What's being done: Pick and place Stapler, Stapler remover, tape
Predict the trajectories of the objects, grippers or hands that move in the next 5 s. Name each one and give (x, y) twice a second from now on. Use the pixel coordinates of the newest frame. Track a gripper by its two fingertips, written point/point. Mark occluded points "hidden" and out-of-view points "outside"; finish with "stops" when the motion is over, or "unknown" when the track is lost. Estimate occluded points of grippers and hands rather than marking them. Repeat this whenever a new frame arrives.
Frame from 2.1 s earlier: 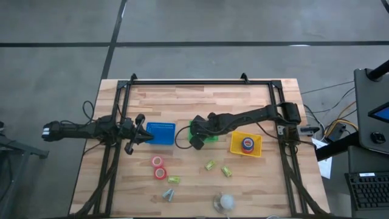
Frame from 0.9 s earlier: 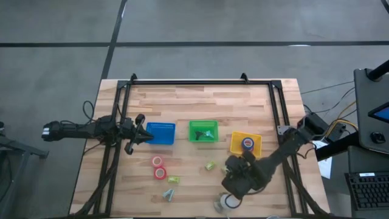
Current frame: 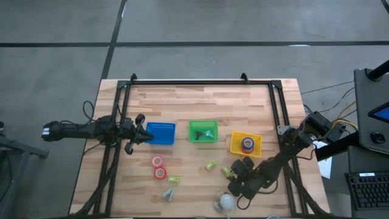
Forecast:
small green staple box: (226, 172) (226, 172) (226, 169) (226, 167) (225, 167) (224, 167) (223, 162) (221, 156) (221, 153) (219, 148) (214, 144)
robot's left gripper: (153, 137)/(153, 139) (153, 137)/(153, 139) (153, 137)/(153, 139) (153, 137)/(153, 139) (153, 137)/(153, 139) (153, 137)/(153, 139) (153, 137)/(153, 139) (153, 137)/(153, 139) (153, 137)/(153, 139) (150, 125)/(149, 127) (148, 114)/(147, 115)
robot's right gripper: (227, 177)/(231, 172) (226, 175)/(229, 169) (229, 173)/(232, 167) (229, 172)/(231, 167) (226, 170)/(230, 162) (225, 169)/(228, 164) (223, 166)/(225, 162) (222, 159)/(224, 155) (221, 157)/(222, 153) (220, 151)/(221, 146) (216, 147)/(218, 143)

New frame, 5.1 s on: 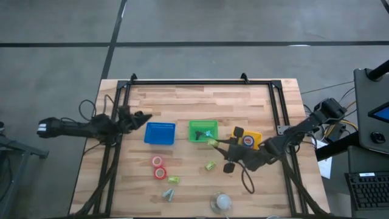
small green staple box: (213, 143) (206, 131) (205, 130) (204, 131) (201, 132) (197, 132) (192, 132) (180, 130) (166, 129) hidden hidden
robot's left gripper: (152, 117)/(151, 117) (171, 120)/(170, 122) (189, 124)/(190, 127) (200, 128)/(201, 132) (200, 130)/(201, 132) (201, 129)/(201, 130) (193, 127)/(193, 127) (182, 126)/(182, 126) (167, 123)/(167, 123) (163, 128)/(164, 128) (162, 132)/(163, 135)
robot's right gripper: (214, 146)/(215, 141) (208, 135)/(209, 131) (207, 134)/(208, 130) (206, 135)/(207, 130) (205, 135)/(206, 130) (205, 137)/(206, 131) (205, 140)/(208, 131) stops

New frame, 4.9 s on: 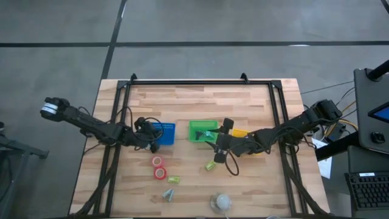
robot's left gripper: (162, 132)/(163, 133) (159, 134)/(161, 138) (162, 134)/(164, 137) (175, 138)/(176, 143) (195, 149)/(197, 158) (209, 159)/(212, 168) (210, 160)/(212, 170) (209, 161)/(211, 168) (207, 162)/(208, 167) (192, 156)/(193, 161) (177, 142)/(179, 147)
robot's right gripper: (205, 141)/(208, 131) (206, 140)/(208, 131) (206, 140)/(208, 131) (206, 140)/(209, 131) (212, 144)/(214, 134) (217, 145)/(219, 135) stops

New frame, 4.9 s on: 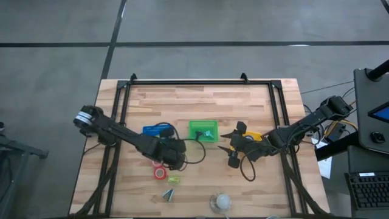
small green staple box: hidden (168, 134) (159, 132) (159, 135) (160, 138) (163, 143) stops
robot's left gripper: (181, 145)/(182, 150) (165, 134)/(167, 138) (158, 132)/(160, 136) (158, 137)/(160, 141) (159, 137)/(161, 143) (169, 140)/(171, 147) (176, 166)/(176, 173) (178, 179)/(178, 186) (178, 179)/(177, 187) (178, 180)/(177, 184) (178, 172)/(177, 175)

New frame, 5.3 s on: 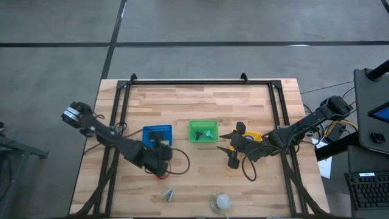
pink tape roll: hidden (157, 162) (157, 162) hidden (157, 162) (157, 162) (158, 162) (158, 162) (164, 155) (175, 139) (186, 138)
robot's left gripper: (170, 151)/(170, 153) (162, 135)/(162, 137) (159, 134)/(160, 137) (163, 142)/(165, 145) (161, 161)/(162, 168) (152, 159)/(155, 164) (154, 159)/(158, 162) (156, 160)/(157, 161) (162, 157)/(163, 159) (172, 135)/(174, 136) (188, 131)/(189, 133)
robot's right gripper: (217, 147)/(220, 137) (218, 147)/(220, 138) (217, 147)/(220, 138) (217, 147)/(220, 138) (218, 147)/(220, 138) (218, 147)/(220, 138) (217, 147)/(220, 138) (217, 147)/(220, 138) (217, 147)/(220, 138) (214, 145)/(217, 137) (206, 141)/(209, 134)

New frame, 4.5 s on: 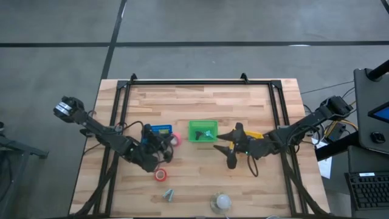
pink tape roll: (175, 139) (186, 138) (197, 137) (202, 138) (202, 139) (218, 137) (233, 136) (239, 136) (240, 137) (241, 137) hidden
robot's left gripper: (172, 135)/(174, 136) (188, 131)/(189, 133) (194, 131)/(196, 133) (198, 132)/(199, 134) (198, 132)/(201, 135) (197, 135)/(201, 142) (197, 135)/(201, 142) (195, 136)/(199, 143) (195, 136)/(198, 143) stops
robot's right gripper: (214, 145)/(217, 137) (206, 141)/(209, 134) (203, 141)/(206, 134) (203, 142)/(205, 136) (204, 141)/(205, 138) (213, 139)/(215, 135) (234, 138)/(236, 135) (238, 138)/(241, 136) (237, 140)/(243, 134) (236, 138)/(243, 131) (231, 139)/(236, 132)

